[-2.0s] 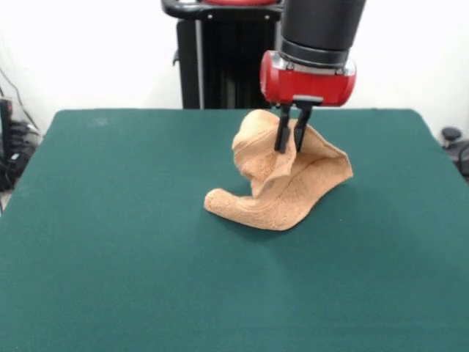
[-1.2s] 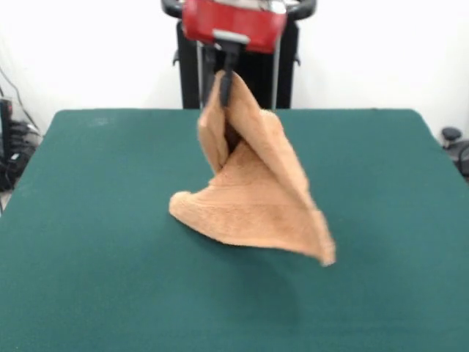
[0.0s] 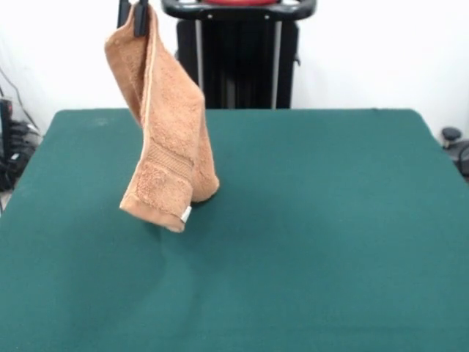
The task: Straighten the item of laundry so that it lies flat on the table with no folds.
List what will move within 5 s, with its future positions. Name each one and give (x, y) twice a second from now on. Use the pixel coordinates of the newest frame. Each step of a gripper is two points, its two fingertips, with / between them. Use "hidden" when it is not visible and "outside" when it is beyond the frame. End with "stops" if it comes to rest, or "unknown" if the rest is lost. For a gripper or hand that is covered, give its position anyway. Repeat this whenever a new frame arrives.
orange towel: (163, 122) (180, 117) (242, 122) (280, 133) (285, 144) (277, 154) (270, 163) (271, 159) (276, 155) (285, 157) (293, 158)
gripper: (132, 33)/(132, 33) (157, 23)/(157, 23) (246, 26)/(246, 26) (305, 46)/(305, 46) (314, 73)/(314, 73) (304, 100)/(304, 100) (274, 129)/(274, 129) (255, 124)/(255, 124) (269, 107)/(269, 107) (312, 106)/(312, 106) (331, 110)/(331, 110)

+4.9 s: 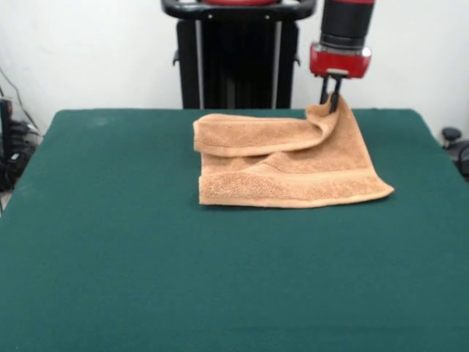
orange towel: (292, 158) (295, 158) (295, 161) (296, 156) (302, 137) (304, 131) (305, 130) (305, 130) (305, 129) (305, 128) (307, 123)
gripper: (330, 110)/(330, 110) (331, 114)/(331, 114) (329, 124)/(329, 124) (325, 115)/(325, 115) (320, 90)/(320, 90) (318, 84)/(318, 84) (318, 84)/(318, 84) (316, 85)/(316, 85) (312, 85)/(312, 85) (316, 83)/(316, 83) (321, 68)/(321, 68)

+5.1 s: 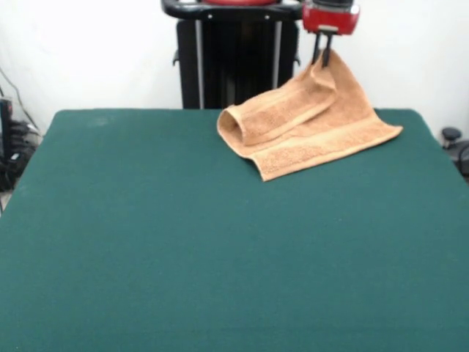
orange towel: (307, 122) (304, 131) (305, 134) stops
gripper: (321, 65)/(321, 65) (323, 59)/(313, 58) (326, 59)/(306, 56) (323, 58)/(303, 54) (319, 62)/(297, 58) (313, 76)/(289, 71) (296, 88)/(271, 83) (285, 112)/(260, 105) (285, 131)/(261, 125) (279, 149)/(256, 143) (275, 160)/(253, 154)

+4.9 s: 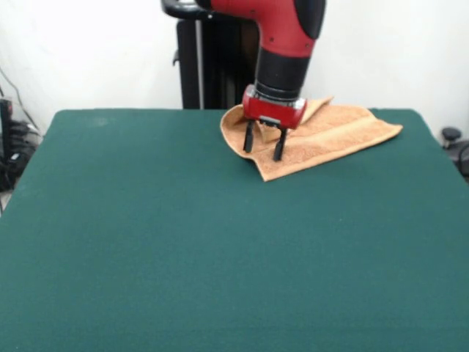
orange towel: (305, 135) (305, 135) (305, 135) (305, 135) (306, 135) (306, 135) (305, 136) (305, 136) (298, 146) (287, 164) (276, 185)
gripper: (275, 159)/(253, 152) (276, 163)/(254, 158) (276, 163)/(254, 158) (267, 161)/(267, 161) (267, 161)/(267, 161) (267, 163)/(267, 163) (266, 164)/(266, 164) (267, 164)/(267, 164) (266, 170)/(266, 170) (254, 196)/(254, 196) (240, 218)/(240, 218)

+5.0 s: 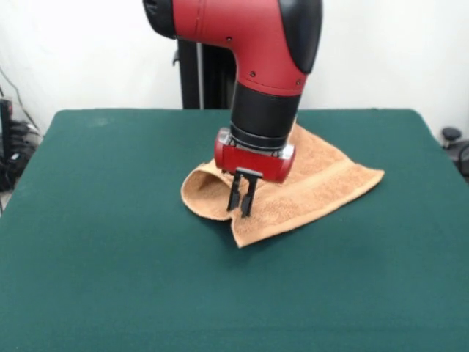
orange towel: (276, 184) (272, 198) (270, 204) (271, 207) stops
gripper: (242, 213)/(242, 213) (236, 230)/(236, 230) (235, 239)/(235, 239) (238, 251)/(238, 251) (241, 263)/(239, 262) (250, 265)/(221, 257) (250, 264)/(221, 257) (250, 255)/(220, 247) (247, 245)/(217, 237) (240, 246)/(210, 238) (231, 240)/(202, 232)

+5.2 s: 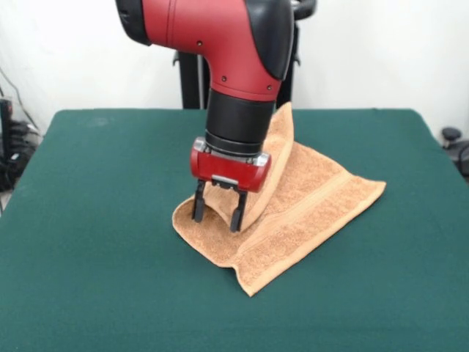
gripper: (232, 232)/(204, 224) (235, 225)/(208, 218) (234, 227)/(207, 220) (230, 226)/(210, 220) (219, 223)/(219, 223) (227, 224)/(227, 224) (192, 199)/(192, 199) (157, 187)/(157, 187) (165, 189)/(165, 189) stops

